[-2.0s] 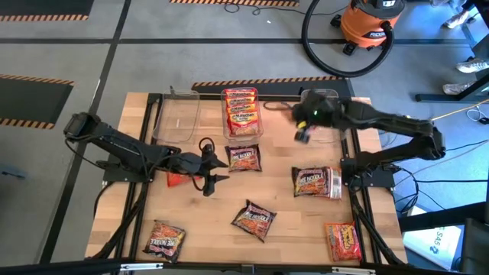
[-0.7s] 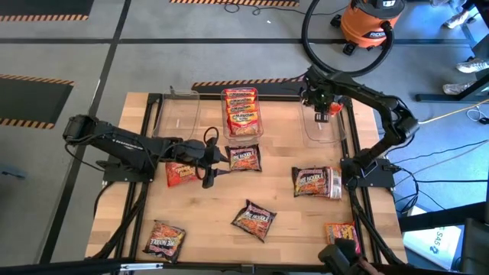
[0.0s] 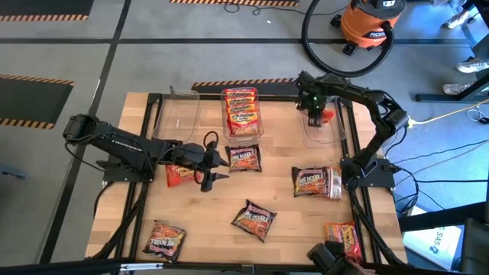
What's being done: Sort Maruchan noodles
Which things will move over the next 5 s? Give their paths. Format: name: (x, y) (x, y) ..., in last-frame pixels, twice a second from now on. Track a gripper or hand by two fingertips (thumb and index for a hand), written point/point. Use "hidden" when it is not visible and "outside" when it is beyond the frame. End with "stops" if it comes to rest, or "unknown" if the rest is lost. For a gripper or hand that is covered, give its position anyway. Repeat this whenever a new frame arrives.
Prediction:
red-orange ramen packet: (319, 116) (313, 126) (310, 113) (310, 107) (309, 108) (309, 107) (309, 103) (309, 102) (309, 100) (308, 103) (307, 114)
clear plastic container: (322, 118) (314, 118) (310, 119) stops
human hand: (343, 269)/(348, 261) outside (333, 267)/(337, 258) (337, 259)/(342, 246) (333, 253)/(336, 240) (332, 248)/(336, 235) (335, 245)/(342, 232) (338, 245)/(346, 234) (337, 241)/(345, 233) (340, 243)/(348, 234) outside
robot's right gripper: (313, 117)/(314, 112) (309, 129)/(309, 124) (303, 118)/(303, 113) (306, 108)/(306, 103) (303, 109)/(304, 104) (305, 108)/(305, 99) (309, 102)/(310, 93) (309, 97)/(311, 87) (308, 97)/(310, 88) (309, 99)/(312, 89) (303, 102)/(306, 93)

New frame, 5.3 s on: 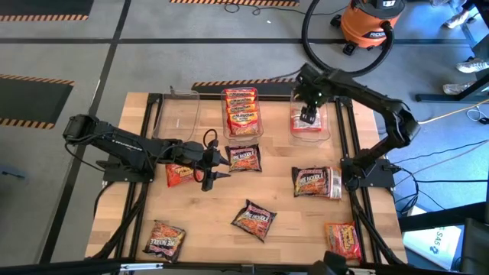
red-orange ramen packet: (306, 119) (306, 120) (306, 120) (306, 120) (305, 116) (305, 107) (291, 121) (276, 142) (269, 155) (268, 159) (264, 156)
robot's left gripper: (232, 166)/(231, 176) (232, 165)/(231, 175) (232, 165)/(231, 175) (232, 165)/(231, 175) (232, 165)/(231, 175) (232, 165)/(231, 175) (234, 161)/(234, 171) (238, 152)/(239, 166) (255, 149)/(254, 166) (259, 149)/(259, 164) (255, 153)/(256, 161)
robot's right gripper: (303, 114)/(307, 105) (305, 127)/(307, 119) (303, 128)/(305, 119) (304, 126)/(304, 124) (303, 123)/(303, 123) (304, 111)/(304, 111) (292, 121)/(292, 121) (278, 144)/(278, 144) (268, 156)/(268, 156) (266, 158)/(266, 158) (266, 154)/(265, 149)

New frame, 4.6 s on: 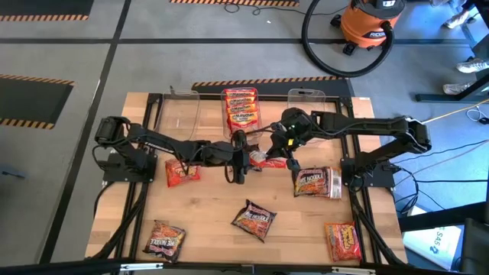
red-orange ramen packet: (267, 159) (263, 156) (259, 150) (256, 145) (262, 140) (268, 134) (292, 104) (307, 97) (308, 104) stops
robot's left gripper: (259, 151)/(259, 163) (254, 151)/(254, 159) (252, 144)/(254, 150) (252, 144)/(255, 150) (252, 145)/(255, 152) (245, 144)/(248, 153) (239, 146)/(241, 154) (239, 144)/(241, 153) (239, 145)/(241, 153) (241, 145)/(244, 153) (242, 147)/(244, 156)
robot's right gripper: (266, 159)/(266, 158) (269, 151)/(269, 143) (264, 152)/(265, 133) (255, 155)/(255, 138) (255, 150)/(255, 145) (264, 141)/(264, 137) (293, 105)/(295, 101) (305, 99)/(307, 96) (304, 106)/(305, 103) (303, 109)/(304, 106) (304, 108)/(307, 100)

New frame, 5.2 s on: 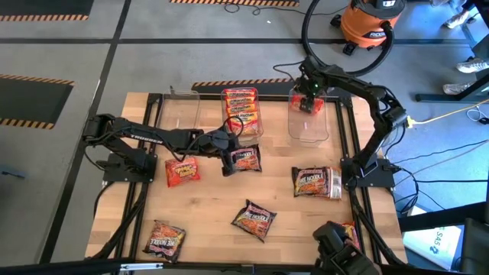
red-orange ramen packet: (183, 171) (183, 171) (183, 171) (183, 171) (183, 171) (183, 171) (183, 171) (183, 171) (187, 174) (203, 188) (219, 203)
robot's left gripper: (242, 148)/(244, 157) (243, 152)/(244, 160) (244, 153)/(245, 161) (244, 152)/(245, 161) (244, 154)/(246, 163) (241, 175)/(240, 186) (207, 185)/(211, 194) (178, 166)/(187, 171) (182, 168)/(190, 174) (209, 192)/(208, 203) (223, 199)/(222, 211)
robot's right gripper: (304, 103)/(307, 94) (308, 95)/(313, 85) (306, 96)/(311, 87) (305, 92)/(311, 83) (279, 112)/(282, 101) (262, 163)/(262, 151) (261, 193)/(261, 181) (259, 199)/(260, 187) (259, 200)/(260, 188) (259, 201)/(260, 189) (253, 201)/(254, 188)

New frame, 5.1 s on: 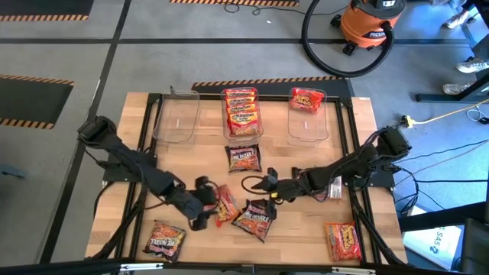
red-orange ramen packet: (222, 205) (222, 205) (224, 202) (225, 201) (225, 200) (225, 200) (227, 198) (229, 196) (232, 196) stops
robot's left gripper: (217, 202)/(217, 214) (199, 210)/(204, 217) (206, 197)/(212, 203) (215, 190)/(219, 196) (208, 196)/(214, 202) (211, 198)/(218, 203) (221, 198)/(227, 204) (228, 195)/(232, 200) (230, 197)/(231, 201) (234, 199)/(234, 205) (236, 199)/(235, 205)
robot's right gripper: (250, 201)/(252, 189) (238, 205)/(240, 194) (237, 209)/(239, 199) (239, 209)/(240, 199) (238, 208)/(239, 197) (238, 207)/(239, 196) (238, 207)/(239, 196) (237, 205)/(239, 194) (252, 205)/(253, 193) (247, 203)/(247, 189) (244, 206)/(245, 189)

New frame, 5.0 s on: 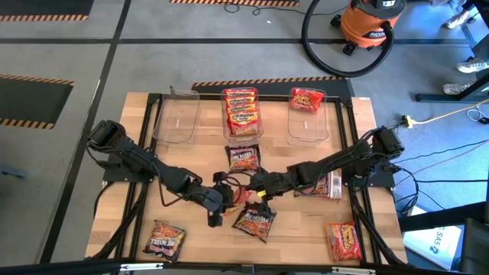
red-orange ramen packet: (235, 199) (238, 199) (241, 200) (243, 199) (248, 193) (250, 188) (246, 188) (242, 187) (240, 190) stops
robot's left gripper: (236, 199)/(235, 205) (235, 201)/(235, 208) (238, 198)/(238, 205) (240, 198)/(240, 206) (226, 191)/(226, 204) (228, 190)/(230, 202) (235, 183)/(237, 199) (241, 186)/(242, 196) (238, 190)/(238, 198) stops
robot's right gripper: (244, 206)/(245, 189) (248, 203)/(248, 187) (241, 213)/(239, 198) (240, 206)/(240, 201) (254, 195)/(254, 190) (251, 192)/(250, 186) (245, 194)/(244, 188) (241, 194)/(240, 188) (257, 202)/(255, 188) (259, 189)/(258, 173) (239, 195)/(239, 177)

